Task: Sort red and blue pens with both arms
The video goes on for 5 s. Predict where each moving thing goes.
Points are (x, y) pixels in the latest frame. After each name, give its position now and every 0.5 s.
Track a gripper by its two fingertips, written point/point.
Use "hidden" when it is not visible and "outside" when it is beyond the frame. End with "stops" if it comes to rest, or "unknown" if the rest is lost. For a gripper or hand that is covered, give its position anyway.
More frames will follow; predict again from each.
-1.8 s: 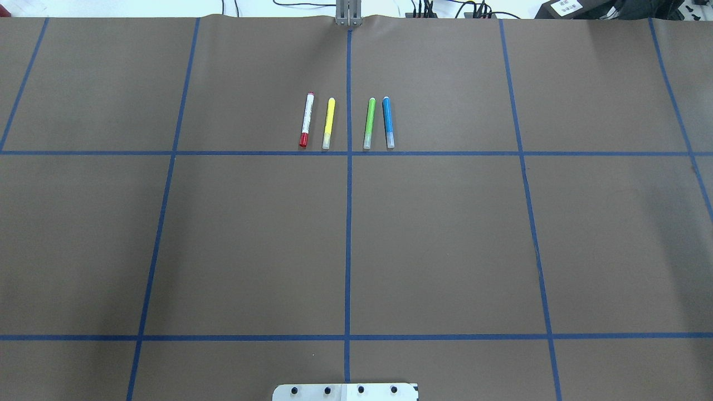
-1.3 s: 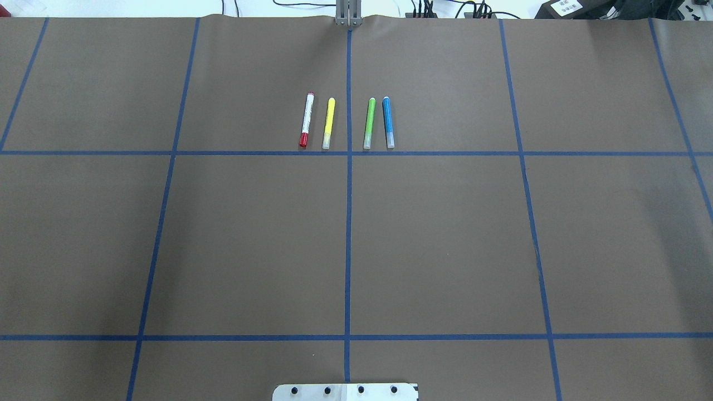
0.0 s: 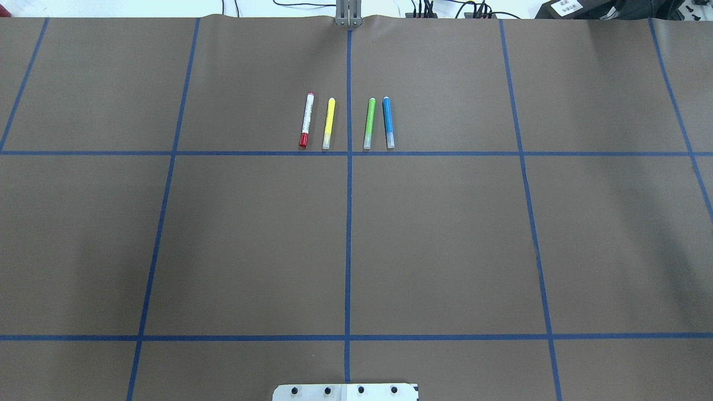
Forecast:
right gripper: outside outside (448, 129)/(496, 124) (401, 128)/(443, 124) (371, 130)/(409, 128) (373, 140)/(408, 137) (376, 142)/(406, 140) (378, 142)/(402, 140) (381, 142)/(399, 140) stops

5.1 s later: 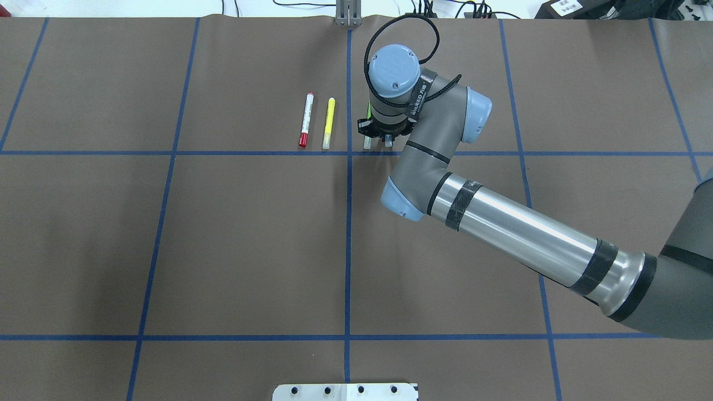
blue pen: (387, 121) (388, 108) (429, 116) (518, 131) (607, 146) hidden hidden hidden hidden hidden hidden
right gripper: (383, 139)/(393, 139) (384, 130)/(396, 130) (428, 141)/(441, 139) (522, 156)/(535, 151) (616, 171)/(629, 163) outside outside outside outside outside outside

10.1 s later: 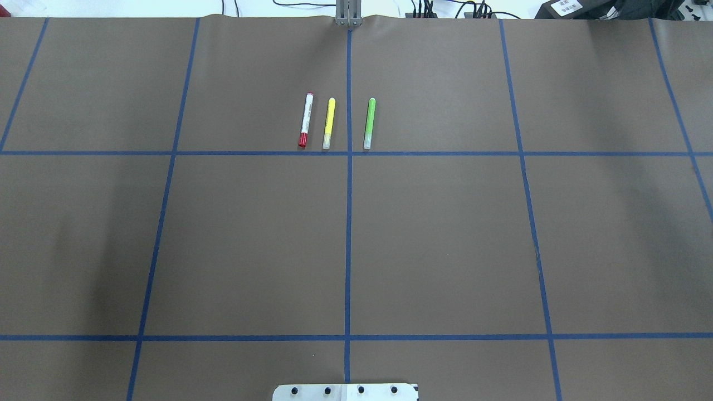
left gripper: outside outside (11, 101)/(50, 106) (103, 102)/(146, 108) (165, 103)/(207, 111) (213, 107)/(255, 115) (254, 115)/(292, 122) (275, 125)/(308, 130) (283, 133)/(312, 137) (290, 140)/(314, 142) (299, 140)/(310, 143)

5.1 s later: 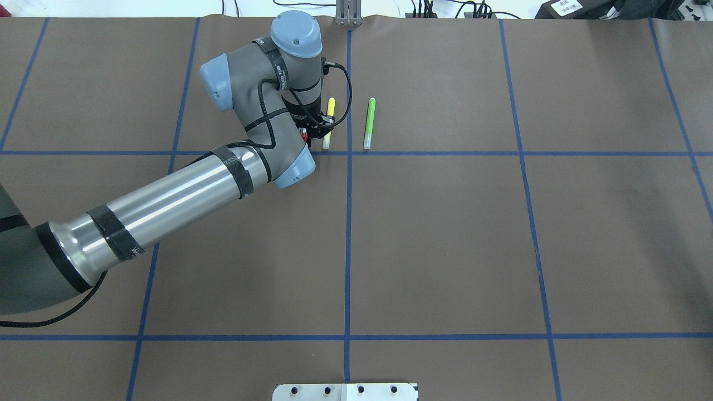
white pen with red cap: (306, 120) (309, 117) (271, 123) (228, 130) (179, 137) (55, 139) hidden hidden hidden hidden hidden
left gripper: (300, 140)/(310, 143) (303, 138)/(312, 141) (260, 148)/(270, 151) (211, 158)/(223, 163) (157, 169)/(170, 174) (33, 178)/(47, 183) outside outside outside outside outside

